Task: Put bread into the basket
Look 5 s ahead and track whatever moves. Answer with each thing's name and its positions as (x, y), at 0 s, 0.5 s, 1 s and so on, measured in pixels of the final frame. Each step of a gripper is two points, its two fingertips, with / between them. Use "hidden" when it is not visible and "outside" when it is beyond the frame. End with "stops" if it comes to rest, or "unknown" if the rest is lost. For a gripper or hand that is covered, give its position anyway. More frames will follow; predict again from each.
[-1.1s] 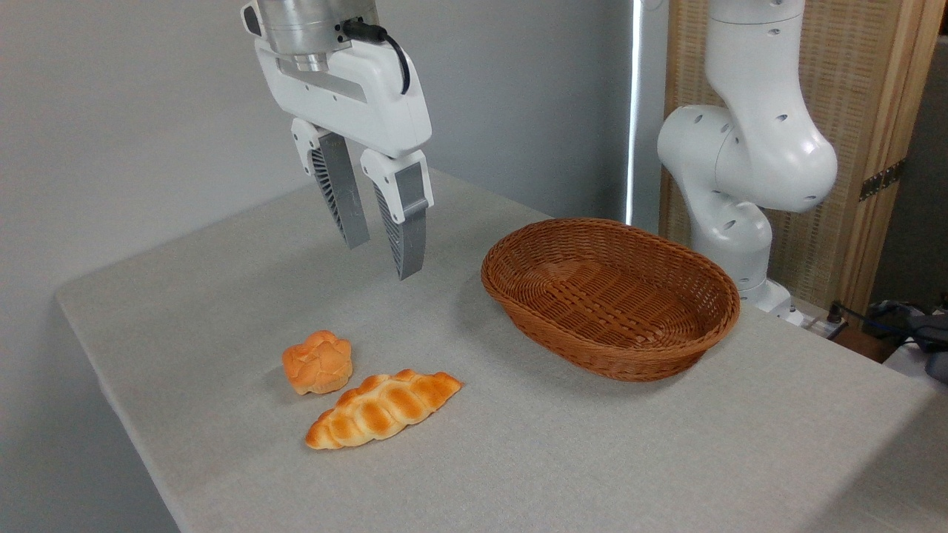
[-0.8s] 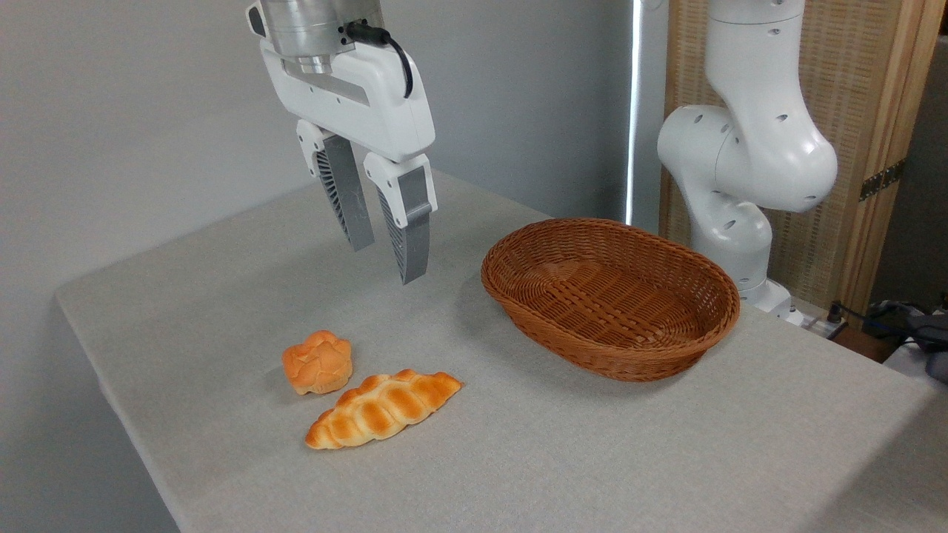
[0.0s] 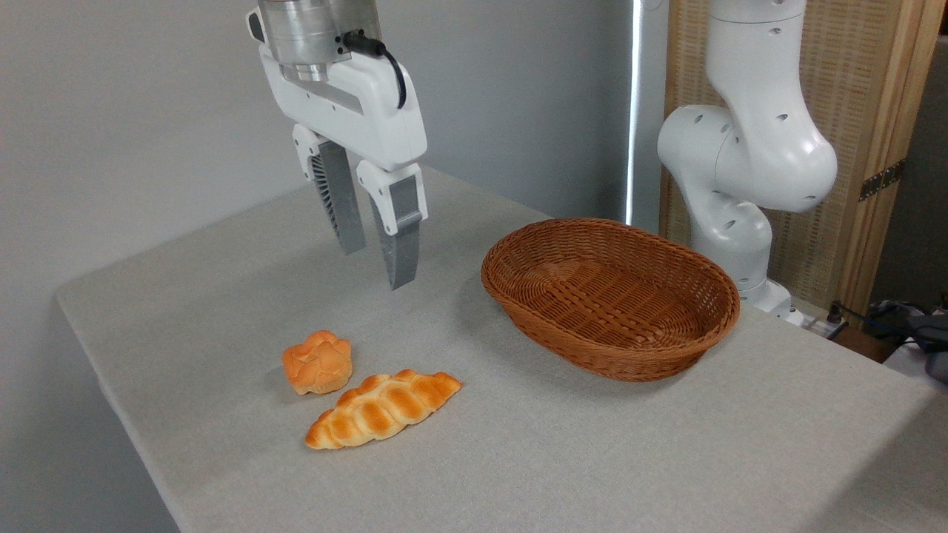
round orange bread roll: (317, 363) (317, 363) (317, 363) (317, 364) (313, 368) (311, 366) (310, 363) (308, 360) (371, 326) (450, 283) (517, 250)
robot gripper: (354, 252)/(403, 286) (317, 271)/(344, 309) (315, 311)/(336, 351) (312, 331)/(328, 369) (311, 345)/(323, 384) (311, 349)/(321, 382) (311, 351)/(319, 377) (311, 352)/(317, 371) (371, 318)/(382, 335) (446, 276)/(463, 290) (509, 242)/(531, 256)

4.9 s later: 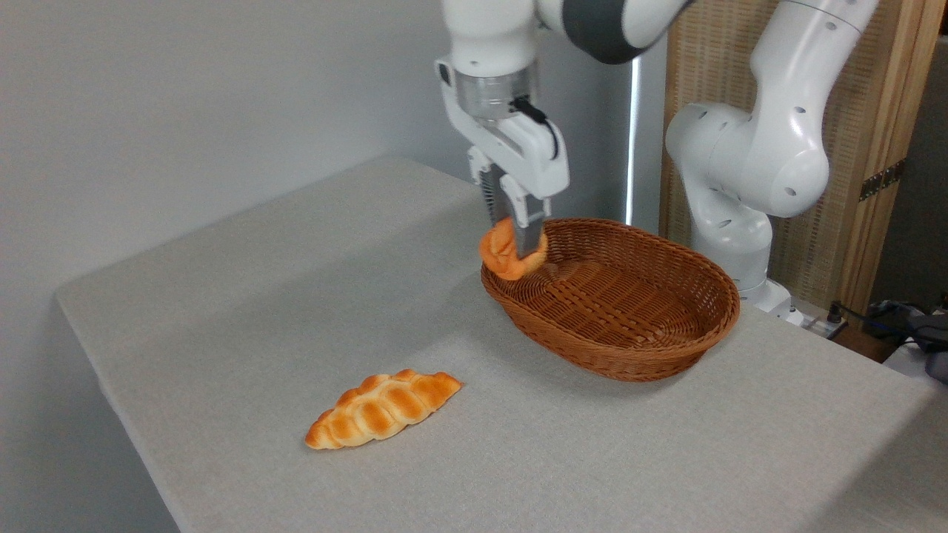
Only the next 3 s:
round orange bread roll: (512, 249) (536, 254) (560, 260) (584, 265) stops
robot gripper: (507, 241)/(527, 255) (521, 242)/(545, 261) (535, 243)/(562, 267) (550, 244)/(579, 274) (504, 222)/(537, 256) (412, 206)/(455, 237) (364, 218)/(413, 247)

